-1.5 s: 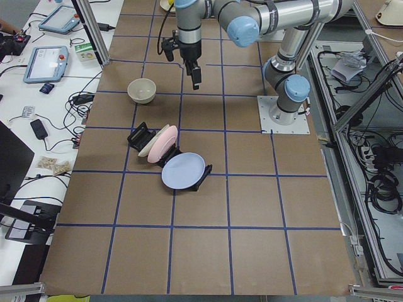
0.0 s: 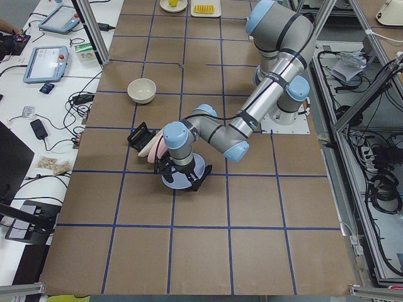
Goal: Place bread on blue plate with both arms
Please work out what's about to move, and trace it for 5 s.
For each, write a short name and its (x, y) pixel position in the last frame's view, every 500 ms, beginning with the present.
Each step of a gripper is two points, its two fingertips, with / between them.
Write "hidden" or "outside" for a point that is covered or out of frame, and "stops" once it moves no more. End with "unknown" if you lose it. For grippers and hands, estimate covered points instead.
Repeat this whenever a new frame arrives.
blue plate: (183, 171) (183, 171) (183, 171) (183, 171) (190, 166) (197, 161) (200, 126) (200, 95) (192, 74) (188, 61) (189, 62)
yellow ridged bread: (204, 9) (204, 9) (204, 9) (204, 9) (205, 9) (207, 9) hidden hidden hidden (194, 5) (194, 16)
left gripper: (195, 189)/(199, 185) (195, 190)/(200, 186) (195, 189)/(198, 185) (195, 187)/(197, 185) (201, 181)/(203, 179) (207, 175)/(209, 173) (210, 139)/(212, 137) (210, 107)/(212, 105) (200, 86)/(202, 85) (193, 71)/(195, 70) (190, 67)/(193, 67)
right gripper: outside (196, 4)/(196, 1) (197, 7)/(197, 3) (199, 9)/(199, 5) (201, 9)/(201, 6) (203, 9)/(203, 6) outside outside outside (190, 6)/(190, 4) (189, 17)/(189, 14)

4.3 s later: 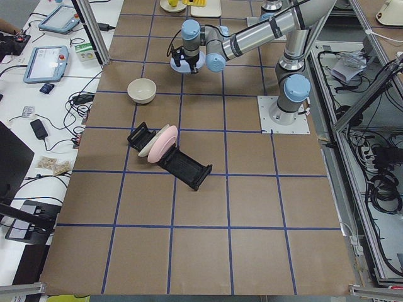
yellow ridged bread: (195, 1) (194, 12) (193, 23) (193, 34) (193, 49) (193, 60) stops
left gripper: (193, 72)/(195, 71) (191, 69)/(194, 68) (189, 65)/(192, 64) (187, 60)/(191, 60) (189, 52)/(190, 50) (189, 44)/(189, 41) stops
right gripper: (190, 3)/(190, 0) (189, 13)/(189, 10) (189, 24)/(189, 21) (188, 36)/(188, 32) (188, 49)/(188, 45) (189, 60)/(188, 56) (191, 62)/(191, 59) (190, 59)/(189, 55) (188, 56)/(187, 51) (187, 53)/(186, 49) outside

